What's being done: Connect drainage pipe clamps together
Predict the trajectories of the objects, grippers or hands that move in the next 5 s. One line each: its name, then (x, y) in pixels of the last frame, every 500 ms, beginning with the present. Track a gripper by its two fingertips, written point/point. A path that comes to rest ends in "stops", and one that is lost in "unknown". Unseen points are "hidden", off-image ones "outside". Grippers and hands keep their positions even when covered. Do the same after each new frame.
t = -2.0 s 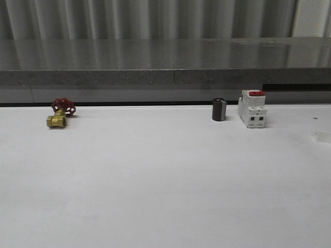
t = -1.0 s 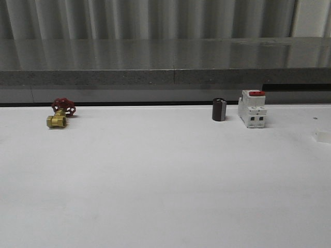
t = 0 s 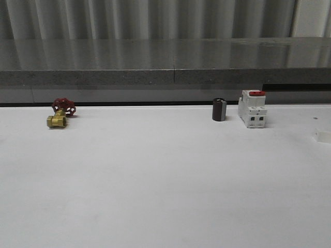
white half-ring pipe clamp: hidden hidden hidden hidden hidden hidden (46, 118) (93, 131) (136, 149) (139, 164) (139, 164)
robot's left gripper: outside outside outside outside outside outside outside/(9, 119) (90, 131)/(101, 131) (114, 153)/(124, 152) (105, 150)/(138, 149) (102, 72)/(112, 72)

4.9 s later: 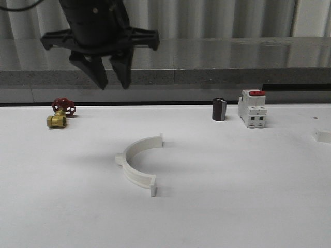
white half-ring pipe clamp: (324, 136) (324, 136) (324, 136) (324, 136) (324, 136) (324, 136) (324, 136) (324, 136) (324, 137) (320, 132) (283, 138)
robot's left gripper: (106, 86)/(125, 86) (23, 52)/(23, 52) outside outside outside outside outside outside stops
robot's right gripper: outside outside outside outside outside outside outside outside outside outside (300, 141)/(316, 142)

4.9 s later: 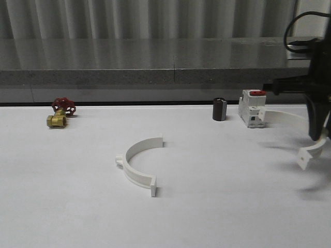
white half-ring pipe clamp: (296, 136) (231, 144) (197, 161) (190, 164) (187, 163) (184, 166) stops
robot's right gripper: (318, 139)/outside (244, 145)/(258, 146) (209, 161)/(222, 162) (203, 163)/(216, 164) (199, 163)/(212, 165) (189, 164)/(217, 169) (200, 131)/(213, 130) (288, 82)/(288, 82) outside outside outside

